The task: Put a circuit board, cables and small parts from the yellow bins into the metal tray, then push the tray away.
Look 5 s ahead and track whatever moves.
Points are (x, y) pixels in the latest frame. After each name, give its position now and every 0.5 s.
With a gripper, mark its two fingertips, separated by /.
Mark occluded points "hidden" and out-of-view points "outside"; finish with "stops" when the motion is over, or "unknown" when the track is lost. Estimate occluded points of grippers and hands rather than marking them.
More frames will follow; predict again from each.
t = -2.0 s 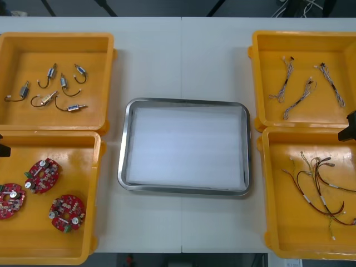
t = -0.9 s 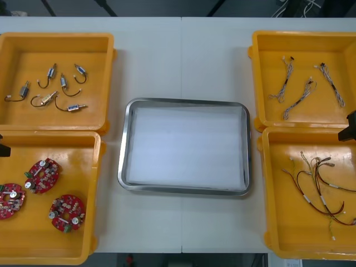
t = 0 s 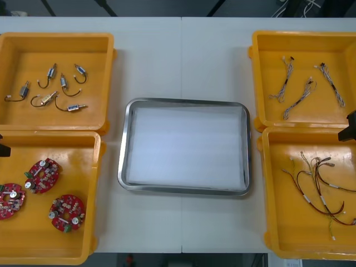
right gripper: (339, 137)/(348, 117) (339, 137)/(348, 117) (339, 137)/(348, 117) (339, 137)/(348, 117) (339, 137)/(348, 117) (339, 137)/(348, 117) (339, 137)/(348, 117) (339, 137)/(348, 117) (338, 141)/(347, 121) (338, 150)/(346, 131) (341, 171)/(350, 156)

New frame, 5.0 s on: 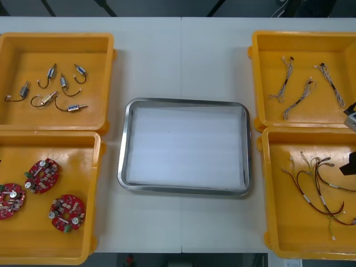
round red circuit board: (8, 201) (8, 201) (8, 201) (8, 201) (8, 201) (8, 201) (8, 201) (8, 201) (7, 200) (7, 200) (4, 189)
red, black and yellow cable: (333, 179) (333, 179) (333, 179) (333, 179) (333, 179) (333, 179) (333, 179) (333, 177) (343, 169) (346, 160) (343, 159)
left gripper: outside outside outside (0, 196)/(8, 188) (3, 201)/(13, 193) (7, 205)/(18, 198) (9, 206)/(21, 198) (10, 207)/(22, 201) (9, 204)/(18, 197) (9, 204)/(18, 197) (6, 193)/(15, 186)
right gripper: (341, 171)/(350, 156) (344, 183)/(355, 167) (347, 187)/(353, 167) (338, 189)/(346, 172) (334, 197)/(341, 180) (329, 200)/(337, 184) (332, 190)/(335, 184) (331, 185)/(333, 181) (347, 175)/(349, 171) outside outside

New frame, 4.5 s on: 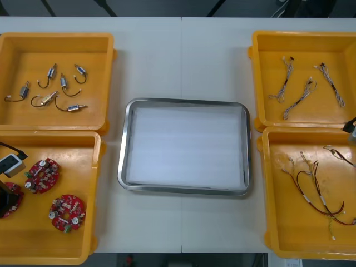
round red circuit board: (7, 200) (4, 189) (2, 179) (9, 170) (55, 165) (98, 159) (126, 159) (145, 160) (150, 161) (153, 162) (154, 161)
red, black and yellow cable: (346, 160) (343, 159) (340, 157) (337, 155) (335, 154) stops
left gripper: (9, 204)/(18, 197) (6, 193)/(15, 186) (3, 181)/(12, 174) (11, 170)/(20, 163) (59, 161)/(70, 155) (101, 154)/(112, 148) (129, 155)/(140, 149) (148, 158)/(157, 153) (153, 159)/(163, 154) (151, 156)/(162, 151) (129, 138)/(147, 132)

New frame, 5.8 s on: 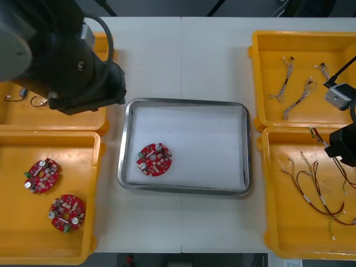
red, black and yellow cable: (333, 156) (313, 163) (267, 160) (229, 160) (213, 164) (211, 165) (209, 166) stops
left gripper: (95, 110)/(122, 102) (17, 87)/(48, 75) (6, 74)/(25, 63) (0, 65)/(15, 58) (2, 68)/(23, 63) (5, 76)/(25, 72) (9, 84)/(27, 79) (12, 89)/(29, 85) (15, 93)/(31, 90) (17, 94)/(32, 92) (21, 93)/(32, 93)
right gripper: (327, 152)/(329, 147) (305, 159)/(308, 154) (261, 159)/(262, 154) (225, 163)/(226, 158) (212, 171)/(212, 165) (210, 174)/(211, 166) (215, 171)/(217, 160) (250, 143)/(255, 127) (285, 115)/(293, 94) (331, 108)/(342, 86) (350, 102)/(355, 81)

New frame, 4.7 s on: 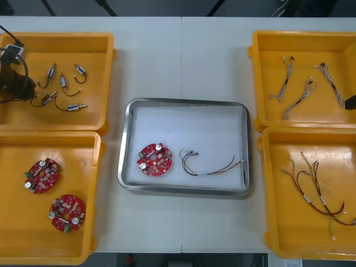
small metal solenoid with black lead: (21, 92) (21, 92) (24, 92) (24, 90) (11, 78) (6, 72) (38, 68) (91, 91) hidden hidden hidden
left gripper: (18, 94)/(33, 93) (22, 92)/(32, 92) (25, 91)/(33, 92) (25, 89)/(32, 90) (12, 77)/(19, 78) (5, 72)/(13, 73) (38, 67)/(46, 68) (90, 88)/(98, 89) (123, 104)/(130, 105) (147, 118)/(154, 119) (150, 126)/(156, 126)
right gripper: (345, 106)/(355, 84) (353, 100)/(355, 78) (351, 87)/(355, 67) (349, 76)/(355, 58) (345, 75)/(352, 61) (330, 78)/(336, 67) (327, 83)/(333, 73) (322, 85)/(329, 75) (322, 86)/(329, 76) (323, 88)/(329, 77) (327, 90)/(329, 80)

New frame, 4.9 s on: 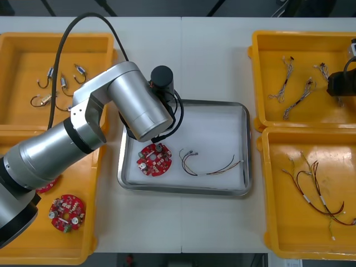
grey twisted wire bundle: (330, 83) (329, 84) (331, 79) (333, 75) (335, 70) (308, 75) (270, 86) (238, 98) (214, 117) (204, 127) (200, 129)
left gripper: (150, 125)/(156, 126) (149, 127)/(157, 127) (124, 108)/(136, 107) (100, 89)/(115, 88) (75, 70)/(95, 68) (40, 68)/(65, 65) (27, 63)/(51, 61) (24, 54)/(45, 50) (24, 54)/(43, 49) (30, 64)/(46, 60) (40, 76)/(55, 73)
right gripper: (327, 91)/(329, 80) (326, 87)/(329, 82) (331, 83)/(333, 78) (335, 78)/(337, 73) (340, 73)/(342, 69) (312, 78)/(314, 73) (272, 88)/(274, 84) (240, 100)/(242, 96) (217, 119)/(217, 115) (206, 133)/(207, 124) (204, 140)/(205, 123)

